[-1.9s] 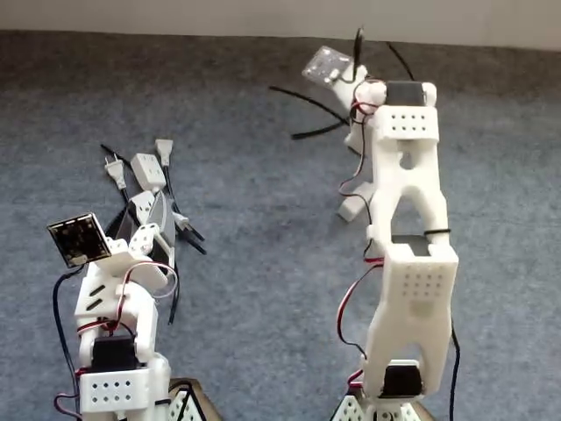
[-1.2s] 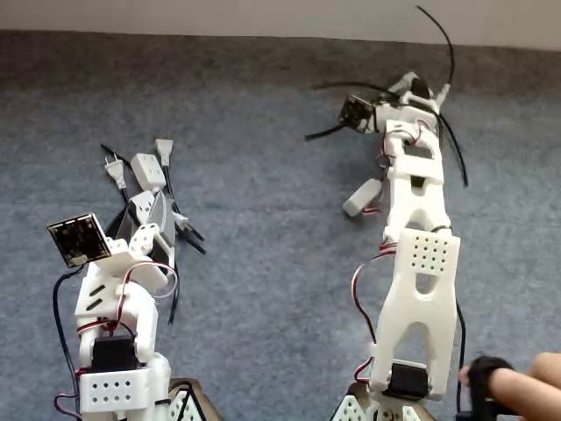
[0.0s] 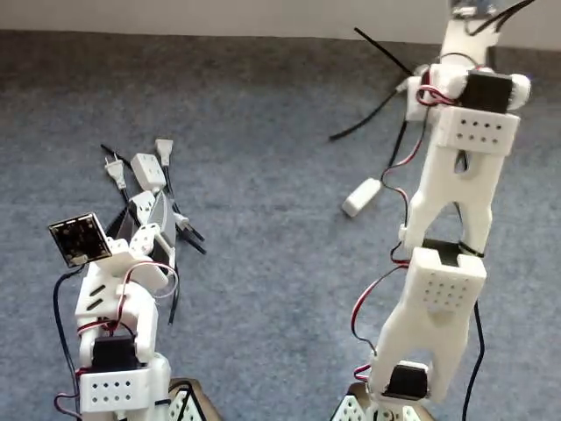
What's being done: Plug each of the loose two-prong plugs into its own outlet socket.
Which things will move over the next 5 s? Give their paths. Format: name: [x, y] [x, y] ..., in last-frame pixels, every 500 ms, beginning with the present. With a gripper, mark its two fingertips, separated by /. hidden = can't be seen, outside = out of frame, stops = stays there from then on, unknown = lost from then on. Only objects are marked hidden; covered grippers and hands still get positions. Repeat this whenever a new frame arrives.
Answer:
white outlet socket with black cord: [362, 197] [363, 200] [364, 202] hidden hidden hidden hidden [273, 202] [277, 208] [280, 211] [281, 210]
left gripper: [131, 203]/[160, 191] [131, 203]/[160, 191] [131, 203]/[160, 191] [131, 203]/[160, 191] [131, 203]/[160, 191] [131, 203]/[160, 191] [131, 203]/[160, 191] [131, 203]/[160, 191] [131, 203]/[160, 191] [131, 203]/[160, 191] [101, 200]/[131, 185]
right gripper: [425, 98]/[469, 98] [398, 144]/[434, 143] [370, 190]/[400, 188] [373, 209]/[397, 205] [394, 210]/[417, 204] [396, 219]/[420, 211] [379, 217]/[403, 210] [309, 197]/[330, 203] [267, 199]/[289, 215] [252, 168]/[288, 185] [281, 95]/[349, 110]

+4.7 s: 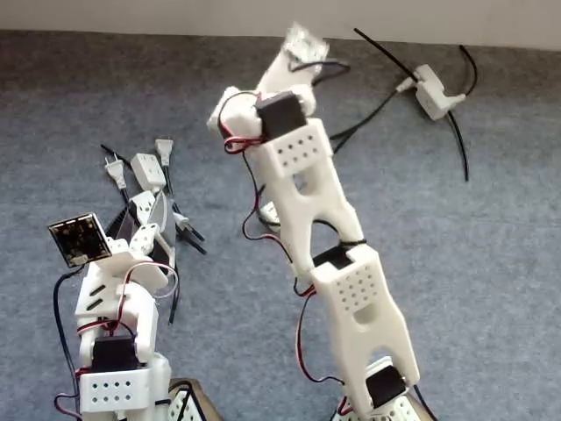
white two-prong plug with black cord: [116, 173] [116, 173] [116, 173] [116, 173] [116, 173] [116, 173] [116, 173] [116, 173] [116, 173] [117, 173] [122, 122]
left gripper: [131, 203]/[160, 191] [81, 199]/[112, 181] [39, 180]/[70, 155] [19, 136]/[53, 107] [48, 155]/[79, 136] [77, 174]/[105, 160] [95, 175]/[124, 165] [100, 176]/[131, 167] [105, 177]/[133, 168] [110, 175]/[126, 169] [110, 117]/[133, 113]
right gripper: [241, 145]/[285, 162] [307, 62]/[392, 75] [348, 12]/[456, 22] [345, 13]/[453, 22] [322, 20]/[430, 22] [309, 25]/[416, 22] stops

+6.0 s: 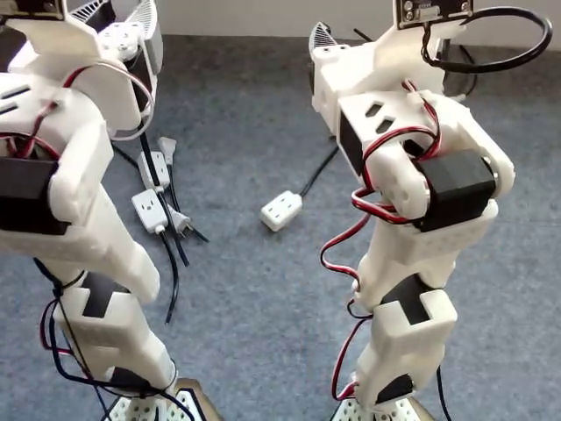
white two-prong plug with black cord: [130, 22] [147, 50] [165, 79] [189, 103] [198, 130] hidden hidden hidden [217, 140] [237, 147] [246, 154]
left gripper: [112, 2]/[147, 0] [130, 40]/[168, 35] [147, 79]/[189, 70] [174, 103]/[211, 96] [183, 132]/[216, 125] [186, 137]/[219, 132] [189, 140]/[222, 135] [194, 136]/[226, 133] [206, 135]/[236, 136] [224, 143]/[253, 146] [234, 150]/[263, 153]
right gripper: [320, 22]/[428, 22] [320, 22]/[428, 22] [320, 22]/[428, 22] [320, 22]/[428, 22] [280, 60]/[330, 47] [221, 110]/[244, 102] [195, 138]/[202, 132] [232, 117]/[238, 112] [267, 83]/[273, 79] [237, 100]/[243, 96] [255, 82]/[261, 78]

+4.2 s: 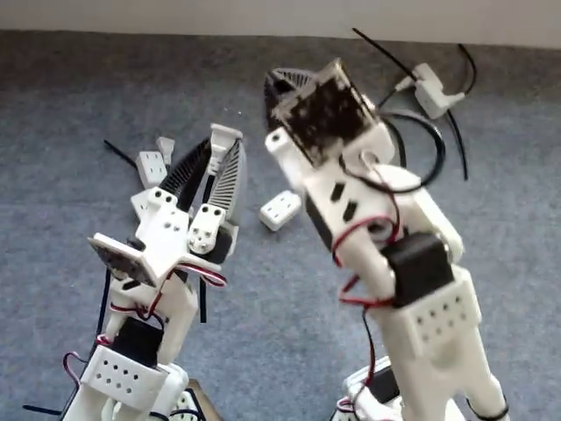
white two-prong plug with black cord: [222, 143] [246, 150] [239, 152] [212, 140] hidden [222, 151] [252, 159] [260, 174] [269, 186] [271, 195] [275, 202]
left gripper: [210, 138]/[240, 139] [233, 147]/[262, 151] [228, 148]/[256, 151] [197, 134]/[225, 135] [185, 131]/[210, 133] [213, 147]/[234, 153] [244, 156]/[261, 163] [253, 170]/[269, 178] [261, 182]/[277, 190] [263, 190]/[280, 199] [267, 197]/[283, 206]
right gripper: [267, 74]/[273, 70] [217, 118]/[224, 114] [277, 66]/[283, 63] [321, 44]/[327, 43] [348, 31]/[354, 29] [348, 29]/[354, 28] [348, 23]/[354, 21] [355, 16]/[361, 14] [356, 3]/[362, 2] stops

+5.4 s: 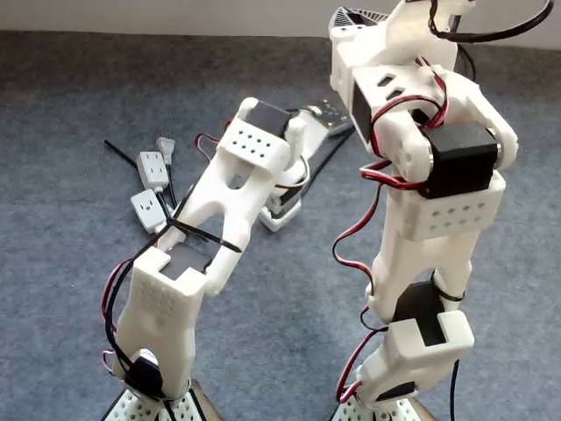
white outlet socket with black cord: [280, 210] [278, 210] [276, 210] [275, 210] [275, 210] [276, 211] [279, 213] [282, 214] [280, 199] [270, 134] [256, 113]
left gripper: [267, 197]/[283, 206] [265, 197]/[281, 206] [263, 197]/[279, 206] [262, 198]/[278, 207] [262, 201]/[278, 210] [262, 201]/[279, 213] [259, 199]/[282, 227] [259, 197]/[287, 233] [263, 192]/[284, 219] [251, 135]/[276, 147] [236, 109]/[281, 114]
right gripper: [338, 9]/[345, 8] [338, 9]/[345, 8] [338, 9]/[345, 8] [338, 9]/[345, 8] [338, 9]/[345, 8] [338, 9]/[345, 8] [338, 9]/[345, 8] [338, 9]/[345, 8] [338, 9]/[345, 8] [338, 9]/[345, 8] [327, 11]/[333, 10]

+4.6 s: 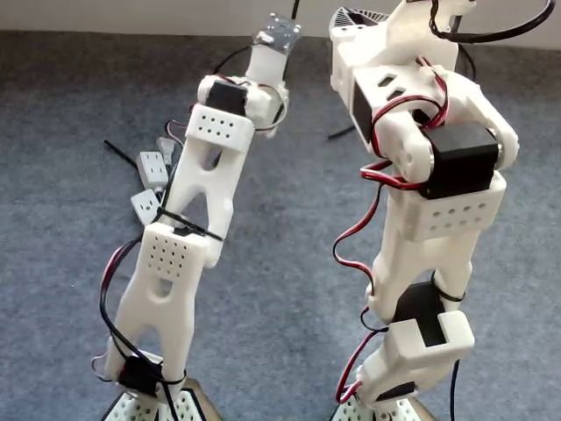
white outlet socket with black cord: [267, 118] [253, 111] [236, 108] [223, 110] stops
white outlet socket with black cord: [153, 171] [153, 171] [153, 171] [153, 171] [154, 171] [166, 169] [175, 166] [171, 167] [162, 170] [155, 172] [148, 169]
white two-prong plug with black cord: [166, 149] [166, 149] [166, 149] [166, 150] [166, 150] [180, 146] [190, 143] [186, 144] [178, 145] stops
left gripper: [248, 121]/[274, 130] [233, 106]/[282, 110] [164, 94]/[221, 89] [124, 129]/[174, 127] [102, 169]/[149, 170] [110, 165]/[156, 166] [132, 155]/[177, 155] [147, 160]/[191, 162] [138, 167]/[181, 168] [136, 168]/[171, 167] [134, 165]/[162, 163]
right gripper: [338, 9]/[345, 8] [324, 11]/[330, 10] [320, 13]/[326, 11] [329, 12]/[335, 10] [331, 11]/[337, 10] [335, 11]/[341, 9] [339, 10]/[345, 9] [337, 10]/[343, 9] stops

